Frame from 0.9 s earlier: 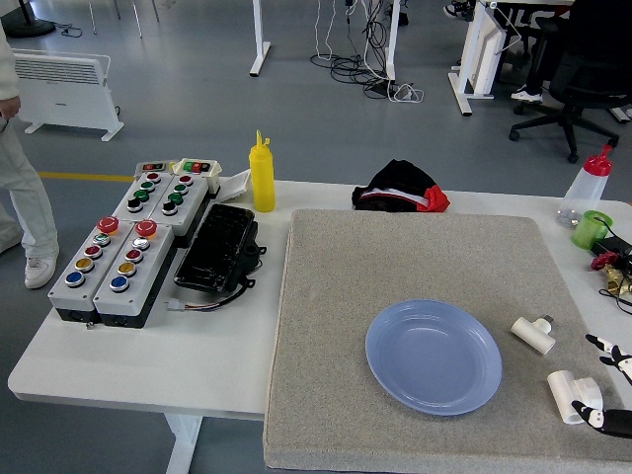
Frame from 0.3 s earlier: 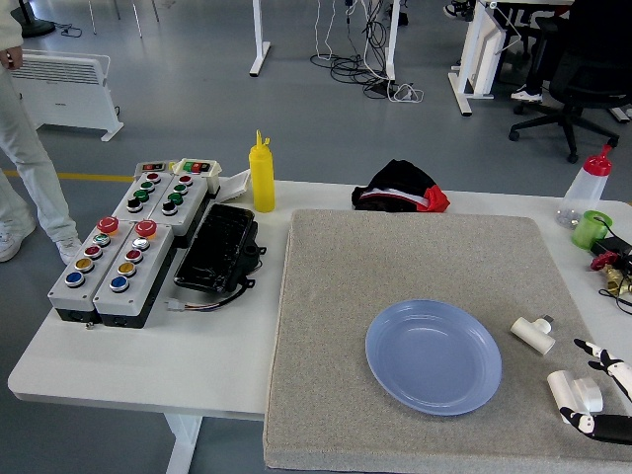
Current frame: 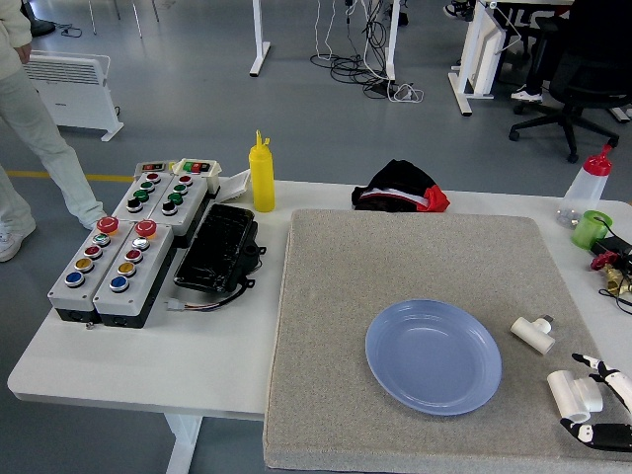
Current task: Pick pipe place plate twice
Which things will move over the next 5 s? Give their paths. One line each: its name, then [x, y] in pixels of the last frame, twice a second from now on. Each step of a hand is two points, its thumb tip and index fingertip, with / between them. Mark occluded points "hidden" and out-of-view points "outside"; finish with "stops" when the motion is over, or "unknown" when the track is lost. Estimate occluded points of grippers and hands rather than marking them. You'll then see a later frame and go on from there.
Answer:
large white pipe tee fitting: [574, 396] [574, 396] [572, 394] [553, 358] [462, 352] [453, 357] stops
small white pipe tee with metal end: [534, 334] [534, 334] [534, 334] [534, 334] [534, 334] [534, 334] [534, 334] [534, 334] [536, 333] [535, 320] [499, 298]
black and white robot hand: [561, 422]/[573, 355] [562, 421]/[567, 367] [566, 411]/[565, 368] [551, 378]/[547, 333] [464, 372]/[450, 327] [459, 358]/[449, 299] [515, 340]/[505, 284] [522, 344]/[514, 292] [528, 348]/[522, 300] [530, 338]/[524, 303] [494, 317]/[487, 284]

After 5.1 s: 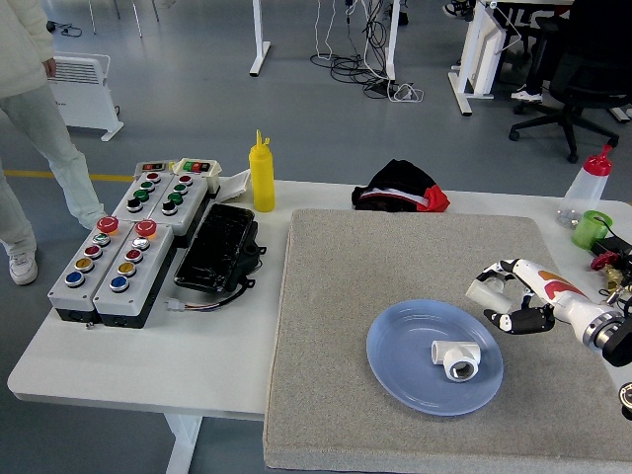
small white pipe tee with metal end: [490, 293] [433, 334] [406, 345] stops
black and white robot hand: [485, 312]/[478, 279] [433, 354]/[414, 313] [411, 350]/[389, 292] [428, 269]/[436, 207] [540, 251]/[533, 191] [620, 261]/[600, 214] [630, 265]/[616, 219] [628, 267]/[600, 232] [628, 270]/[598, 236] [630, 276]/[603, 243] [630, 275]/[602, 242]

